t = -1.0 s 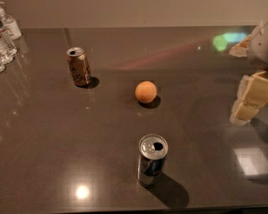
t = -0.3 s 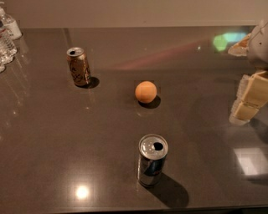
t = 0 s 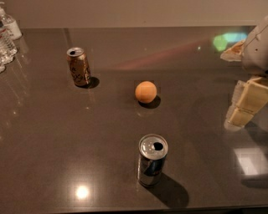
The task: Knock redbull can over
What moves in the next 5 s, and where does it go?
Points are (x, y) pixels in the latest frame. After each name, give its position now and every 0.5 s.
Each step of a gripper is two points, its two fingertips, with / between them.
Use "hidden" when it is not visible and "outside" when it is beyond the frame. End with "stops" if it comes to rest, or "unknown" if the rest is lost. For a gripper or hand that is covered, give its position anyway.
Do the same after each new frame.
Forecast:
blue and silver Red Bull can: (152, 161) (152, 161) (152, 161) (152, 161) (152, 161) (152, 161) (152, 161) (153, 157) (157, 147) (165, 133) (175, 129)
robot gripper: (221, 57)/(229, 127) (202, 71)/(214, 147) (180, 88)/(199, 170) (165, 99)/(185, 187) (152, 106)/(171, 198) (143, 114)/(160, 199) (135, 127)/(146, 190) (135, 137)/(140, 171) (139, 132)/(143, 158) (147, 120)/(149, 143) (157, 115)/(160, 138)

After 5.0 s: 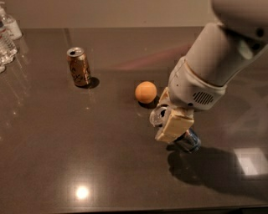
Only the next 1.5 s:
blue and silver Red Bull can: (175, 129) (183, 130) (188, 130) (188, 130)
robot gripper: (157, 115)/(160, 138) (164, 116)/(168, 141) (168, 118)/(173, 142) (166, 119)/(172, 143)

